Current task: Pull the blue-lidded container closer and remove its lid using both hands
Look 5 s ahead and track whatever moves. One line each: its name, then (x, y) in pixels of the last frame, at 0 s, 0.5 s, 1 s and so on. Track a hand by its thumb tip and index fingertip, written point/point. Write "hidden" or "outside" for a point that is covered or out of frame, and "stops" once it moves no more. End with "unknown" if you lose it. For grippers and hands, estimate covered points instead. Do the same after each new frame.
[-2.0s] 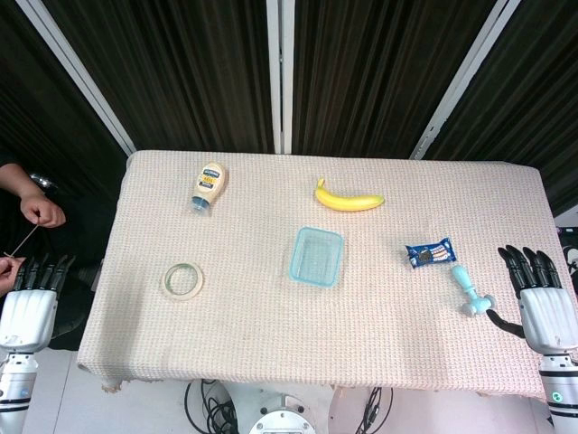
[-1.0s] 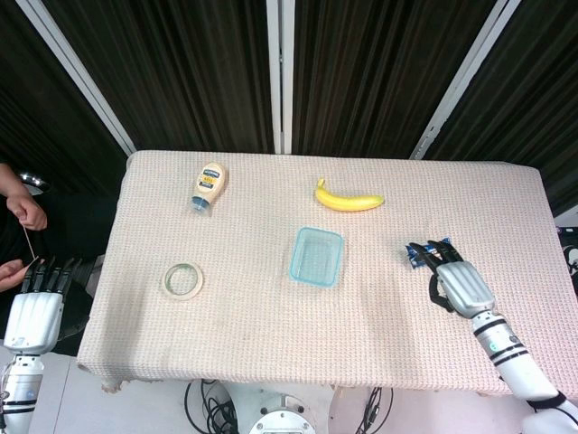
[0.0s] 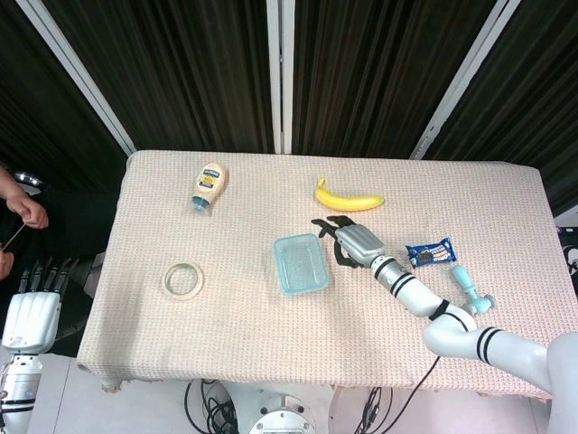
blue translucent lid: (301, 264) (301, 264) (303, 263) (313, 258) (322, 256) (325, 255) (318, 270) (314, 297) (314, 297) (315, 296) (319, 295)
clear plastic container: (301, 265) (301, 265) (303, 264) (313, 259) (322, 257) (325, 257) (318, 271) (314, 297) (314, 297) (315, 297) (319, 296)
left robot hand: (57, 315)/(78, 259) (56, 315)/(76, 260) (51, 318)/(72, 264) (58, 318)/(75, 263) (84, 317)/(83, 261) (97, 315)/(90, 258) (97, 315)/(92, 258) (142, 305)/(153, 250) (227, 316)/(260, 267) (277, 319)/(317, 274) (289, 315)/(324, 266)
right robot hand: (336, 243)/(312, 221) (293, 280)/(259, 258) (269, 291)/(236, 273) (308, 289)/(278, 266) (343, 269)/(321, 233) (353, 264)/(337, 216) (332, 267)/(314, 231) (338, 295)/(315, 259) (371, 277)/(352, 234) (402, 280)/(387, 233) (404, 285)/(389, 238)
human hand (person's left) on the right: (25, 218)/(28, 224) (16, 212)/(16, 220) (3, 216)/(5, 219) (3, 216)/(5, 221) (5, 207)/(5, 215) (5, 201)/(1, 209) (2, 217)/(1, 223) (4, 212)/(1, 220) (3, 216)/(1, 222) (11, 206)/(7, 210) (22, 204)/(24, 211)
human hand (person's right) on the left: (3, 251)/(12, 255) (3, 249)/(16, 253) (2, 242)/(32, 241) outside outside outside outside outside outside (3, 246)/(3, 254) (2, 248)/(6, 255)

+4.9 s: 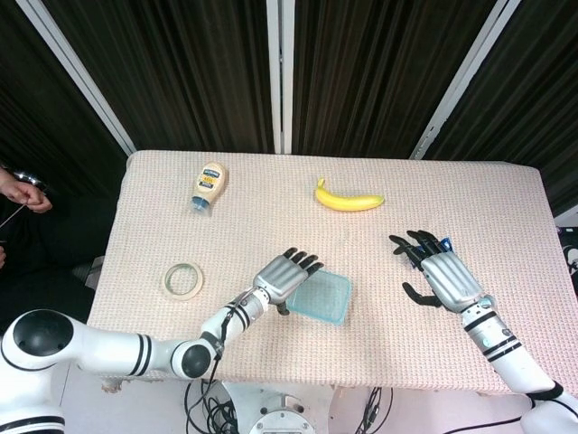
left robot hand: (288, 314)/(323, 265) (293, 318)/(327, 268) (298, 315)/(327, 266) (299, 312)/(325, 262) (300, 311)/(326, 261) (300, 311)/(325, 261) (298, 310)/(324, 260) (296, 309)/(323, 259) stops
right robot hand: (404, 284)/(389, 237) (403, 291)/(387, 245) (378, 309)/(360, 276) (350, 320)/(330, 295) (341, 317)/(323, 296) (337, 316)/(322, 296) (335, 313)/(322, 293) (335, 311)/(323, 292) (333, 310)/(322, 291) (331, 310)/(325, 295) (330, 309)/(326, 295)
human hand (person's left) on the right: (24, 201)/(28, 206) (12, 219)/(9, 232) (6, 227)/(1, 242) (6, 228)/(2, 242) (8, 228)/(3, 241) (9, 229)/(3, 241) (13, 227)/(9, 240) stops
human hand (person's right) on the left: (2, 248)/(5, 255) (3, 248)/(12, 253) (6, 248)/(15, 251) (7, 249)/(13, 250) (6, 247)/(12, 249) (5, 246)/(13, 249) (7, 244)/(15, 250) (10, 243)/(16, 247) stops

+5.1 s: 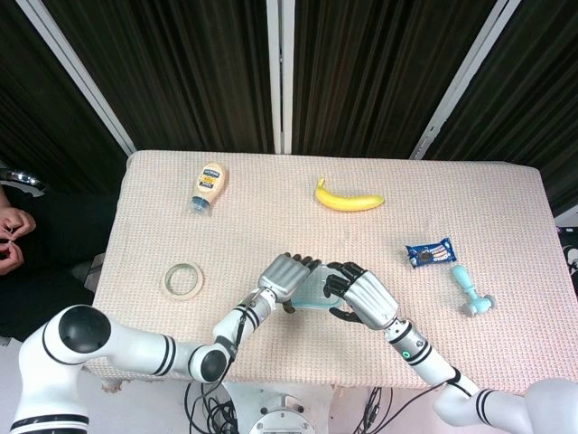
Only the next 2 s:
blue translucent lid: (315, 286) (317, 287) (316, 282) (317, 270) (349, 240)
left robot hand: (293, 312)/(321, 261) (293, 314)/(323, 264) (289, 311)/(321, 260) (267, 297)/(297, 243) (224, 270)/(239, 210)
right robot hand: (330, 309)/(326, 295) (333, 305)/(331, 293) (331, 298)/(329, 293) (337, 287)/(334, 281) (368, 260)/(367, 253)

